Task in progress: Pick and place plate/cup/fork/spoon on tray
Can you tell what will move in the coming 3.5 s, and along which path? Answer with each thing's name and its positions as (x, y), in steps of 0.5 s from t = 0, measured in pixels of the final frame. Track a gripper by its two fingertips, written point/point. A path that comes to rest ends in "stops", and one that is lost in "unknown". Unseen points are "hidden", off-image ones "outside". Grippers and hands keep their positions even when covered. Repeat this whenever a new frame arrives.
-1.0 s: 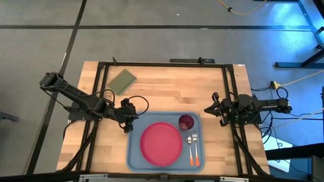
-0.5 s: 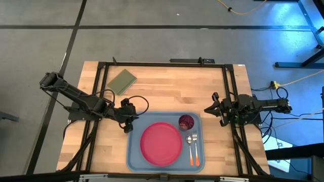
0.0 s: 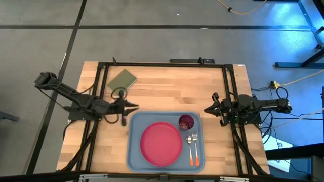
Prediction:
robot's left gripper: (139, 104)/(139, 106) (131, 110)/(131, 112) (128, 105)/(128, 107) stops

